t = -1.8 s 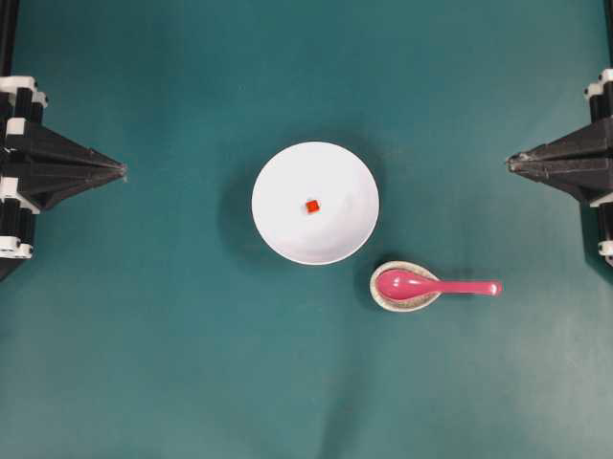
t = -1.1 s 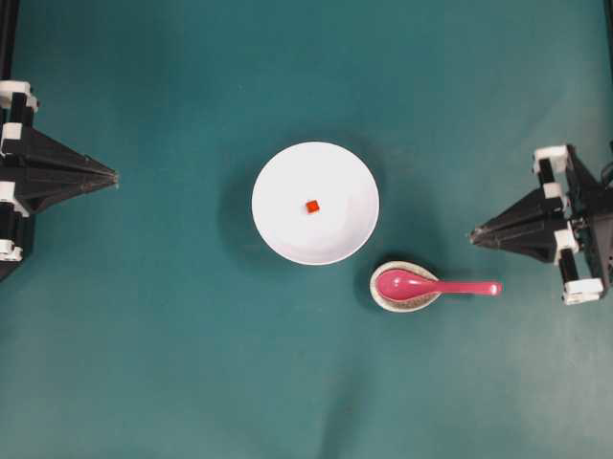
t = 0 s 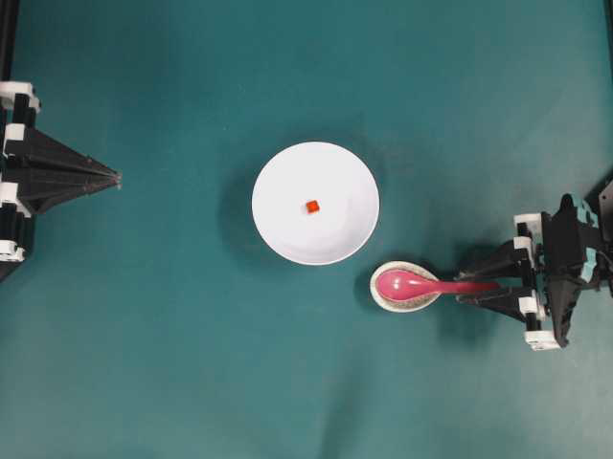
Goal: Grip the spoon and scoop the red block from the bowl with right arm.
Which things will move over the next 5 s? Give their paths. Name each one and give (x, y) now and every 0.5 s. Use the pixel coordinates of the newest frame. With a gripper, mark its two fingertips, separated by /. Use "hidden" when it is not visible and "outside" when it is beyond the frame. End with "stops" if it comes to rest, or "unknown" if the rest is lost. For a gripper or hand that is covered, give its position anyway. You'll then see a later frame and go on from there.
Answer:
pink spoon: (432, 286) (432, 286) (428, 286) (421, 286) (403, 250) (379, 197) (371, 191) (355, 192) (333, 204) (324, 215) (323, 221)
red block: (312, 207) (312, 207) (312, 207) (312, 207) (312, 207) (312, 207) (312, 207) (307, 209) (297, 221) (291, 232) (288, 235)
robot's right gripper: (465, 310)/(463, 266) (467, 309)/(465, 265) (465, 302)/(465, 262) (459, 301)/(458, 268) (434, 285)/(433, 251) (417, 212)/(423, 186) (392, 199)/(402, 172) (384, 208)/(395, 182) (346, 216)/(354, 190) (355, 231)/(362, 204) (352, 238)/(359, 212)

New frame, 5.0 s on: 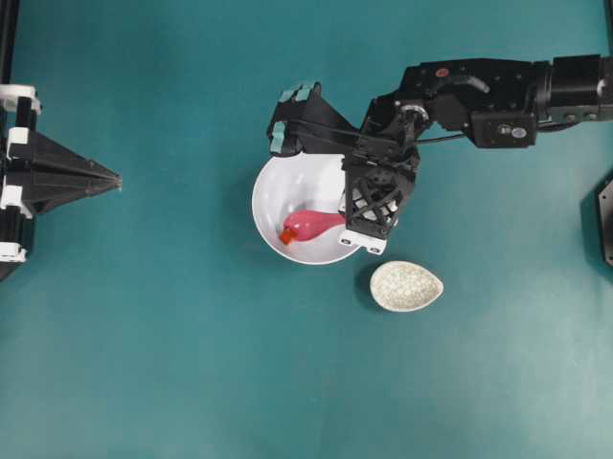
pink spoon: (323, 222) (318, 215) (353, 212) (398, 220) (441, 273) (435, 280) (432, 284) stops
red block: (287, 235) (314, 229) (312, 220) (311, 213) stops
robot's right gripper: (351, 238)/(358, 212) (343, 236)/(349, 217) (347, 216)/(354, 198) (441, 251)/(449, 235) (481, 303)/(488, 286) (471, 308)/(478, 291) (471, 311)/(481, 281) (497, 305)/(505, 259) (465, 299)/(458, 246) (459, 303)/(453, 250) (468, 314)/(462, 259)

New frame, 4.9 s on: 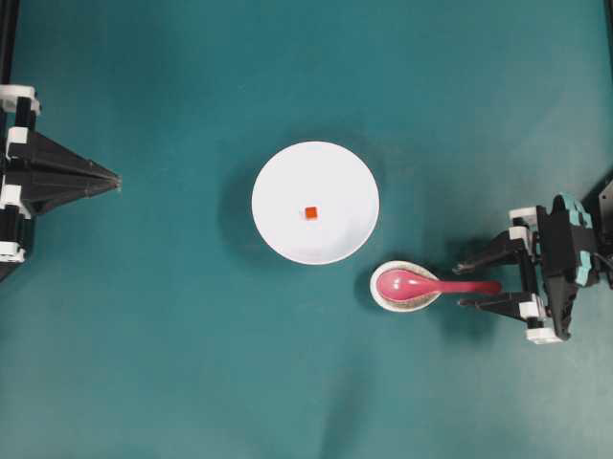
pink spoon: (432, 286) (432, 286) (432, 286) (430, 287) (426, 288) (394, 278) (378, 241) (363, 217) (347, 213) (337, 210) (340, 206)
red block: (311, 213) (311, 213) (311, 213) (311, 213) (311, 213) (311, 213) (311, 213) (311, 213) (308, 206) (305, 198) (304, 197)
robot's left gripper: (117, 180)/(116, 189) (117, 172)/(117, 181) (117, 171)/(117, 180) (117, 169)/(117, 178) stops
robot's right gripper: (467, 313)/(461, 258) (477, 314)/(470, 260) (470, 301)/(466, 255) (469, 299)/(465, 255) (465, 303)/(461, 270) (418, 295)/(417, 261) (413, 237)/(416, 203) (378, 221)/(379, 187) (359, 223)/(358, 189) (362, 220)/(362, 187) (363, 215)/(364, 182)

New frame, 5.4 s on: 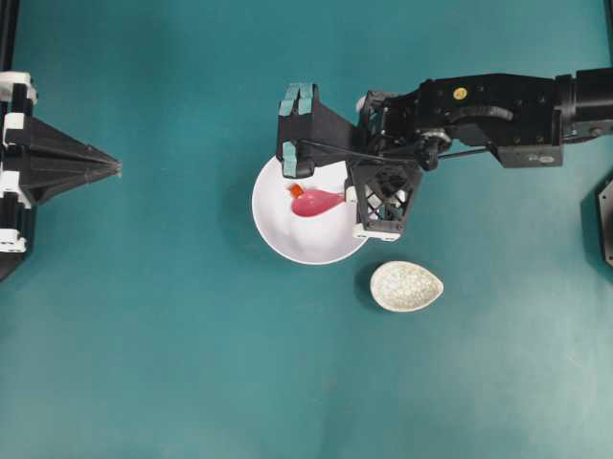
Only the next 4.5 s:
pink spoon: (330, 200) (329, 197) (328, 195) (330, 188) (333, 177) (329, 178) (335, 173) (344, 164) (344, 163) (342, 159)
red block: (296, 190) (295, 184) (294, 178) (298, 176) (305, 176) (298, 176) (300, 169) (306, 160) (306, 157) (305, 153)
robot's right gripper: (349, 208)/(350, 176) (341, 202)/(343, 169) (347, 204)/(351, 173) (355, 203)/(360, 172) (360, 187)/(365, 155) (357, 181)/(361, 148) (372, 192)/(376, 155) (384, 184)/(388, 144) (383, 182)/(387, 143) (382, 177)/(386, 137)

